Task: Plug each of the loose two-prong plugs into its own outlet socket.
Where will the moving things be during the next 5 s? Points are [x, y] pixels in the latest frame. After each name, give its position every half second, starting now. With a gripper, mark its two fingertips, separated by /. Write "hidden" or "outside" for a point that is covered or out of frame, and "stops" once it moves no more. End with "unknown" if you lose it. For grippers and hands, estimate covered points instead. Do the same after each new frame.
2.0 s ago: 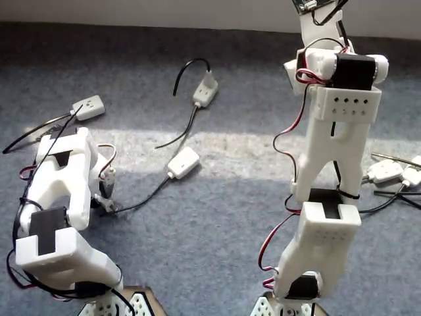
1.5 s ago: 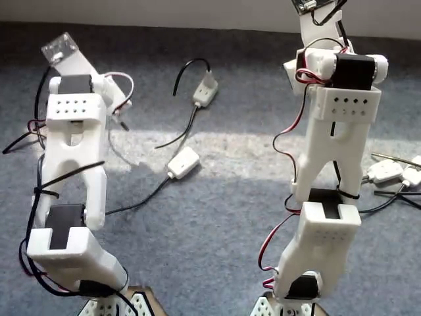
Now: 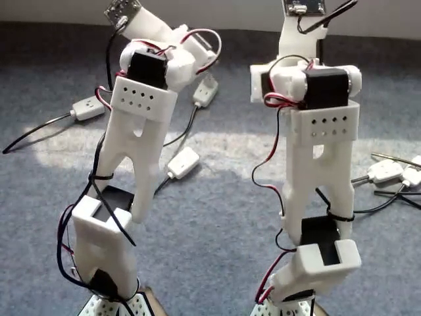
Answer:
white two-prong plug with black cord: hidden hidden [228, 100] [229, 99] [230, 97] [231, 96] [238, 94] [179, 90] hidden [177, 147] [186, 152]
left gripper: [212, 76]/[202, 81] [221, 81]/[211, 87] [230, 86]/[220, 92] [232, 87]/[222, 93] [232, 86]/[222, 92] [232, 86]/[222, 92] [236, 84]/[227, 90] [184, 88]/[175, 93] [175, 102]/[165, 105] [180, 132]/[170, 139] [191, 144]/[180, 150]
right gripper: [280, 89]/[308, 89] [264, 93]/[290, 92] [248, 98]/[272, 95] [245, 100]/[268, 97] [245, 101]/[268, 98] [245, 102]/[268, 99] [252, 102]/[275, 99] [298, 107]/[320, 108] [296, 139]/[317, 139] [291, 151]/[312, 152] [290, 154]/[310, 155]

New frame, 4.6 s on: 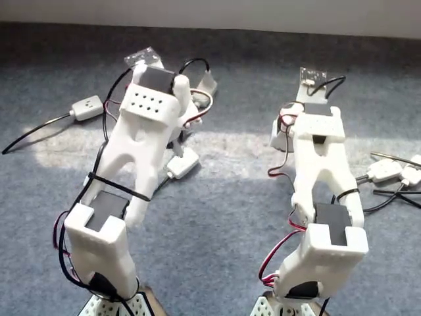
white two-prong plug with black cord: [177, 147] [189, 153] [191, 151] [182, 149] [184, 145] [187, 149] [188, 153] [182, 153] [174, 151] [150, 151] [172, 159]
white outlet socket with black cord: [183, 163] [183, 163] [183, 163] [183, 163] [183, 163] [183, 163] [183, 164] [177, 164] [170, 164] [147, 168] [166, 174]
left gripper: [182, 139]/[170, 146] [193, 145]/[182, 151] [194, 145]/[184, 151] [186, 142]/[176, 149] [187, 139]/[177, 145] [191, 143]/[181, 150] [191, 147]/[182, 153] [185, 147]/[175, 153] [178, 146]/[167, 152] [154, 145]/[144, 150] [174, 153]/[163, 156]

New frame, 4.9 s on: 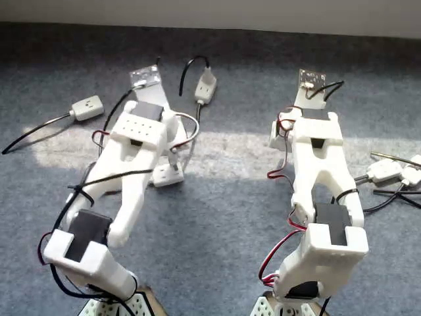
white two-prong plug with black cord: [172, 159] hidden hidden hidden [171, 115] [186, 118] [199, 122] [204, 126] [200, 124] [194, 120] [188, 117]
left gripper: [178, 153]/[166, 157] [160, 151]/[149, 153] [169, 155]/[159, 155] [168, 154]/[157, 154] [182, 109]/[172, 115] [195, 113]/[186, 118] [207, 116]/[197, 121] [210, 119]/[201, 124] [207, 117]/[198, 122] [202, 113]/[193, 119] [197, 110]/[187, 116]
right gripper: [289, 154]/[310, 155] [289, 154]/[310, 155] [290, 152]/[310, 153] [294, 152]/[314, 154] [283, 158]/[303, 160] [261, 162]/[281, 162] [242, 165]/[262, 163] [240, 166]/[260, 164] [234, 164]/[254, 162] [228, 161]/[248, 158] [222, 157]/[241, 155]

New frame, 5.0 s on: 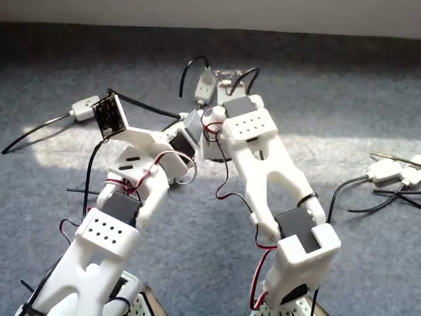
white two-prong plug with black cord: [188, 117] [192, 122] [189, 122] [166, 116] hidden hidden hidden hidden hidden hidden hidden
left gripper: [197, 110]/[187, 116] [202, 113]/[193, 119] [199, 111]/[190, 117] [176, 105]/[166, 112] [162, 119]/[152, 122] [160, 134]/[150, 136] [169, 151]/[159, 153] [171, 159]/[161, 161] [171, 161]/[160, 163] [171, 162]/[160, 164] [167, 165]/[156, 165]
right gripper: [222, 157]/[241, 155] [229, 141]/[249, 139] [233, 141]/[253, 139] [253, 152]/[273, 153] [258, 157]/[278, 159] stops

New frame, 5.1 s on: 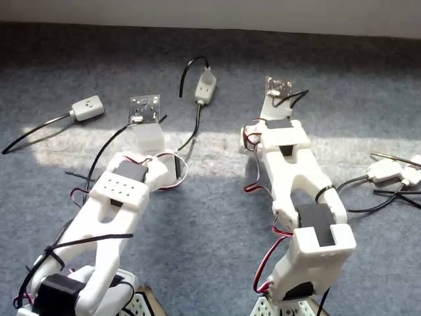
white two-prong plug with black cord: hidden hidden [147, 174] [132, 184] [117, 194] [105, 204] [101, 212] [98, 220] [97, 222] [98, 223] [102, 226]
white outlet socket with black cord: hidden hidden [141, 178] [134, 185] [127, 192] [121, 199] [119, 203] [117, 207] [116, 208] [116, 208] hidden
left gripper: [165, 166]/[155, 166] [151, 171]/[139, 171] [161, 172]/[126, 171] [114, 163]/[81, 169] [66, 154]/[36, 166] [27, 152]/[0, 170] [21, 181]/[0, 199] [16, 210]/[0, 228] [14, 216]/[0, 234] stops
right gripper: [258, 155]/[278, 157] [258, 155]/[278, 157] [258, 155]/[278, 157] [248, 161]/[270, 160] [239, 168]/[262, 164] [222, 175]/[246, 168] [178, 185]/[200, 173] [134, 194]/[155, 179] [115, 205]/[136, 191] [106, 213]/[126, 202] [107, 214]/[124, 203]

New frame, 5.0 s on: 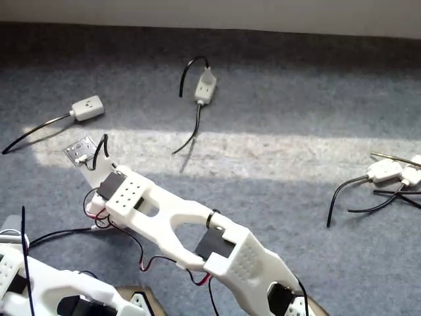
white two-prong plug with black cord: [102, 226] [113, 181] [171, 80] [222, 68] [224, 80] [228, 83] stops
white outlet socket with black cord: hidden [129, 157] [197, 68] [243, 66] [245, 80] stops
left gripper: [14, 215]/[0, 234] [16, 216]/[0, 235] [16, 217]/[0, 235] [16, 217]/[0, 235] [16, 217]/[0, 235] [21, 216]/[1, 234] [42, 204]/[6, 225] [62, 166]/[25, 198] [96, 139]/[55, 178] [119, 138]/[76, 179] [121, 144]/[80, 184]
right gripper: [107, 214]/[124, 203] [121, 169]/[138, 160] [192, 74]/[211, 71] [236, 67]/[253, 73] [237, 78]/[254, 85] [259, 79]/[280, 87] [295, 88]/[315, 99] [319, 125]/[339, 133] [375, 150]/[393, 161] [393, 166]/[410, 180] [384, 166]/[401, 180]

